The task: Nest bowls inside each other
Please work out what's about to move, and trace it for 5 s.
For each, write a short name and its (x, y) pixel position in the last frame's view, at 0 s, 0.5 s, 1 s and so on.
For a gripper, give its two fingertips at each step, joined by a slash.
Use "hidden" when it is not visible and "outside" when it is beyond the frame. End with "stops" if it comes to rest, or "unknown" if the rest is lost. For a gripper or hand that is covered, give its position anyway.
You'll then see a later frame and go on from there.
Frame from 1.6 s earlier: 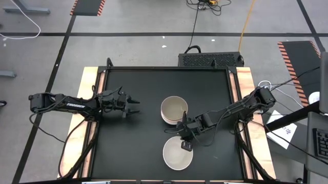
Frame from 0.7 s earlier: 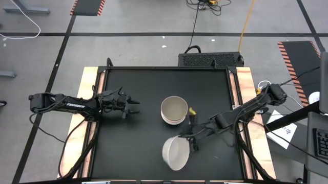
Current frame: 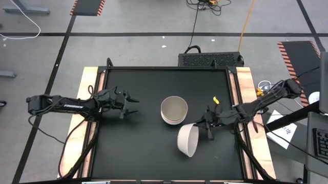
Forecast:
white bowl: (188, 140) (186, 127) (184, 114) (183, 108) (181, 103) (179, 98) (178, 99) (176, 102) (176, 104) (176, 107) (177, 109)
right gripper: (193, 125)/(193, 123) (192, 113)/(192, 111) (190, 100)/(191, 98) (188, 94)/(189, 92) (186, 90)/(186, 88) (183, 85)/(184, 83) (181, 87)/(182, 85) (179, 90)/(180, 88) (179, 92)/(180, 90) (179, 95)/(179, 93) (179, 97)/(179, 95)

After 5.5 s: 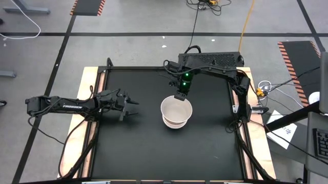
left gripper: (139, 103)/(138, 113) (139, 103)/(138, 113) (139, 104)/(138, 113) (139, 104)/(138, 113) (139, 103)/(138, 113) (137, 102)/(136, 112) (134, 102)/(132, 112) (133, 102)/(132, 112) (132, 103)/(131, 111) (132, 104)/(131, 110) (132, 106)/(131, 108)
right gripper: (178, 99)/(179, 97) (178, 99)/(178, 97) (178, 98)/(179, 95) (177, 98)/(179, 93) (177, 95)/(179, 89) (184, 95)/(186, 89) (198, 101)/(198, 96) (204, 106)/(204, 103) (206, 108)/(206, 105) (204, 107)/(204, 104) (203, 106)/(203, 104)

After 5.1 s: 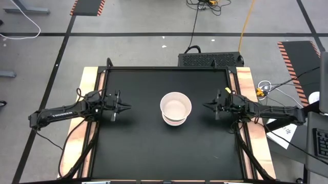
left gripper: (132, 106)/(131, 108) (131, 99)/(131, 100) (130, 100)/(130, 101) (132, 104)/(132, 105) (134, 108)/(134, 110) (134, 110)/(134, 111) (134, 110)/(134, 111) (134, 109)/(134, 110) (134, 105)/(134, 107) stops
right gripper: (202, 105)/(202, 104) (202, 103)/(202, 102) (202, 107)/(202, 106) (198, 112)/(198, 111) (194, 117)/(194, 116) (195, 118)/(195, 117) (199, 118)/(199, 116) (204, 115)/(204, 114) (205, 113)/(205, 112) stops

